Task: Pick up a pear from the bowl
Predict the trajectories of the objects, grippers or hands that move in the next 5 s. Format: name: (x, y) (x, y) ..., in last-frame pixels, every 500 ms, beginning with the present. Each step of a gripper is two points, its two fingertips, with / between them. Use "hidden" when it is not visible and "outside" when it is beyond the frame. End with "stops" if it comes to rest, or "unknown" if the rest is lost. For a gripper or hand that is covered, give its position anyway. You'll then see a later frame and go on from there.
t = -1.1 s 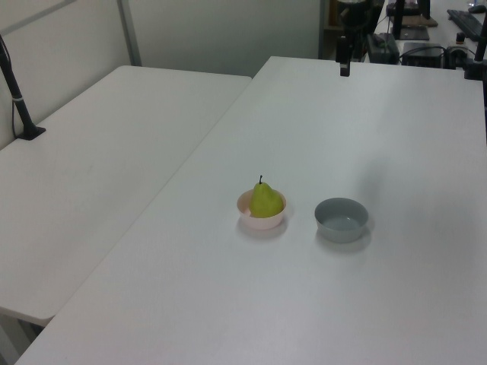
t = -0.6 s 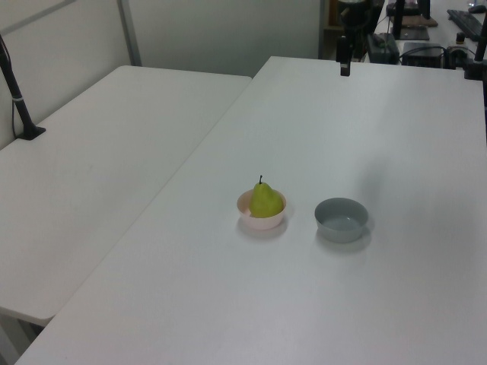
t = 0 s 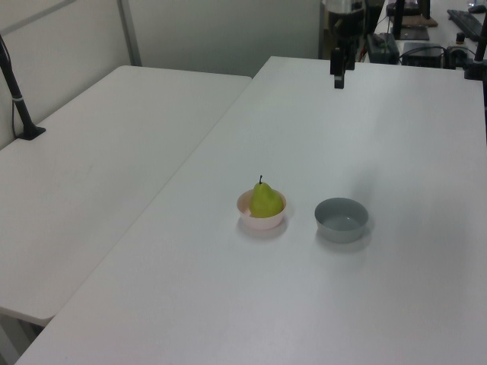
green pear: (266, 202) (266, 202) (266, 202) (266, 202) (265, 202) (262, 199) (262, 142) (300, 102) (329, 96) (330, 121) (330, 133)
gripper: (349, 70)/(339, 87) (315, 105)/(308, 122) (291, 149)/(285, 170) (269, 183)/(261, 205) (266, 193)/(258, 215) (261, 193)/(256, 208) (262, 132)/(254, 144) (304, 90)/(299, 100) (331, 88)/(328, 98) (328, 114)/(325, 125) (327, 121)/(324, 134)

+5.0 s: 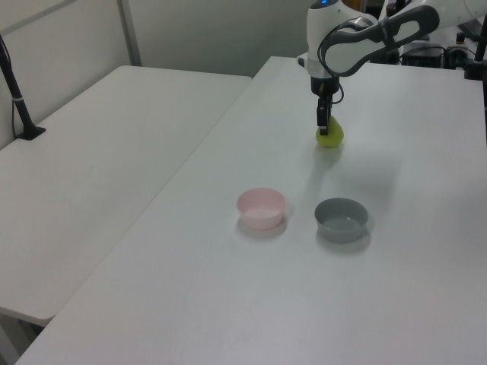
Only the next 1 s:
gripper: (327, 121)/(324, 134) (325, 107)/(320, 123) (338, 68)/(327, 83)

